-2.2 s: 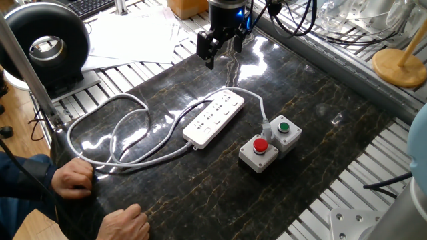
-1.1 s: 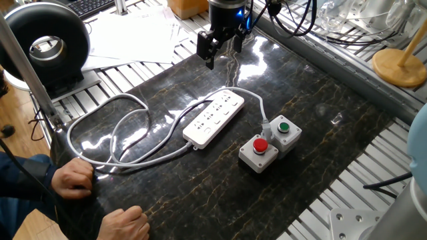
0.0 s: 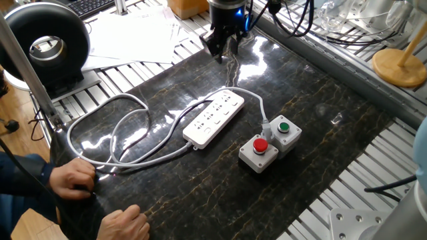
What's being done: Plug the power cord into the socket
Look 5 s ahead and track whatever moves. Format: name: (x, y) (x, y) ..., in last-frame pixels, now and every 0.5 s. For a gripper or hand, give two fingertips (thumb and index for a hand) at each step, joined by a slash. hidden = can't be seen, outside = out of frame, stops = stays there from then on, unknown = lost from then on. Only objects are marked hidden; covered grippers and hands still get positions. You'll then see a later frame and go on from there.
hand on the left: (89, 195)/(93, 189) (86, 195)/(91, 189) (83, 195)/(90, 190) (82, 194)/(88, 190) (82, 194)/(87, 189) (82, 194)/(87, 189) (82, 194)/(87, 189) (82, 194)/(87, 189) (82, 194)/(87, 189) (82, 194)/(87, 189) (84, 220)/(94, 214)
hand on the right: (121, 211)/(138, 209) (124, 209)/(140, 209) (133, 205)/(146, 209) (153, 204)/(159, 211) (153, 205)/(159, 212) (153, 206)/(158, 212) (153, 206)/(158, 213) (153, 206)/(158, 213) (153, 206)/(158, 213) (153, 206)/(158, 213) (162, 198)/(169, 205)
gripper: (225, 59)/(226, 58) (227, 55)/(227, 55) (232, 60)/(232, 59) (241, 70)/(241, 70) (254, 75)/(255, 75) (262, 76)/(262, 75) (264, 74)/(265, 74) (265, 76)/(266, 76) (248, 80)/(257, 78) (249, 95)/(258, 92) (255, 104)/(262, 102)

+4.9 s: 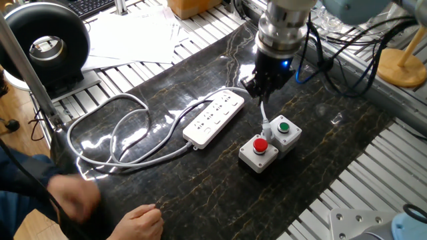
hand on the left: (79, 219)/(89, 213) (103, 223)/(111, 217) (107, 218)/(113, 213) (109, 215)/(116, 210) (112, 215)/(119, 211) stops
hand on the right: (154, 205)/(159, 212) (194, 169)/(206, 178) (197, 161)/(205, 169) (197, 161)/(205, 169) (194, 163)/(203, 171) (193, 168)/(200, 175) stops
gripper: (254, 102)/(262, 100) (261, 107)/(268, 105) (270, 112)/(272, 111) (255, 113)/(274, 110) (254, 122)/(271, 119) (258, 127)/(275, 124) (259, 129)/(276, 126) (259, 130)/(276, 127) (259, 131)/(276, 127) (259, 132)/(275, 129) (264, 132)/(269, 131)

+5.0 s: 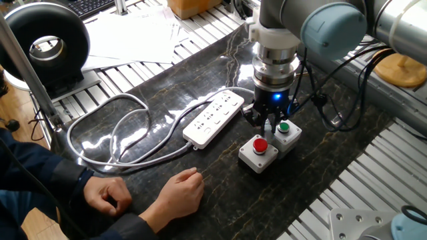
grey power cord plug: (268, 130) (270, 121) (268, 105) (264, 100) (263, 103) (257, 102) (249, 95) (229, 80) (217, 82) (219, 81) (232, 81)
white power strip: (213, 119) (213, 119) (213, 119) (213, 118) (211, 118) (205, 114) (208, 107) (218, 102) (225, 97) (249, 95) (249, 95)
hand on the right: (195, 169)/(201, 176) (195, 169)/(201, 176) (191, 161)/(204, 171) (186, 147)/(209, 156) (182, 133)/(213, 138) (176, 132)/(207, 131) (183, 129)/(207, 130) (197, 129)/(214, 130) (199, 120)/(216, 121) (217, 116)/(234, 117) (210, 121)/(226, 122)
gripper: (265, 131)/(267, 131) (266, 124)/(267, 124) (266, 103)/(267, 103) (256, 97)/(256, 97) (260, 103)/(260, 103) (253, 102)/(253, 101) (250, 97)/(250, 97) (228, 81)/(229, 80) (214, 82)/(214, 82) (218, 84)/(218, 83) (232, 82)/(233, 82)

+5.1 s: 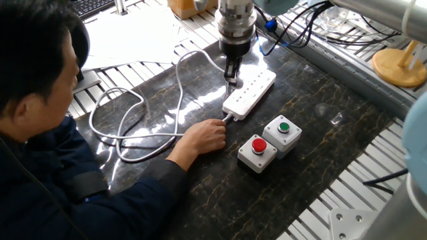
grey power cord plug: (235, 81) (228, 85) (228, 87) (227, 89) (227, 91) (228, 93) stops
white power strip: (249, 95) (240, 101) (240, 99) stops
hand on the right: (209, 122)/(225, 123) (201, 127)/(216, 129) (202, 127)/(217, 128) stops
gripper: (233, 82)/(233, 82) (227, 85)/(227, 85) (217, 93)/(217, 92) (221, 93)/(221, 93) (225, 91)/(225, 91) (226, 93)/(226, 92) stops

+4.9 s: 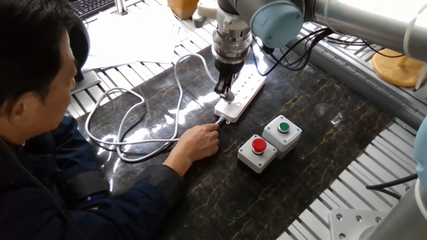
white power strip: (240, 96) (240, 96) (240, 96) (238, 94) (237, 91) (236, 89) stops
gripper: (225, 95)/(225, 94) (224, 95)/(224, 95) (224, 96)/(224, 96) (223, 93)/(223, 93) (224, 90)/(224, 90) (223, 90)/(223, 90) (224, 94)/(227, 84) (221, 95)/(225, 84) (221, 96)/(225, 84) (222, 96)/(226, 83) (222, 90)/(227, 79)

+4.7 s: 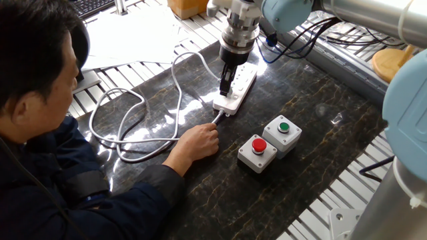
gripper: (222, 95)/(227, 83) (221, 87)/(226, 77) (214, 81)/(221, 71) (215, 84)/(222, 74) (219, 88)/(226, 78) (220, 90)/(226, 81) (221, 91)/(227, 82) (222, 90)/(226, 84) (222, 88)/(222, 88) (219, 90)/(219, 89) (221, 93)/(228, 78)

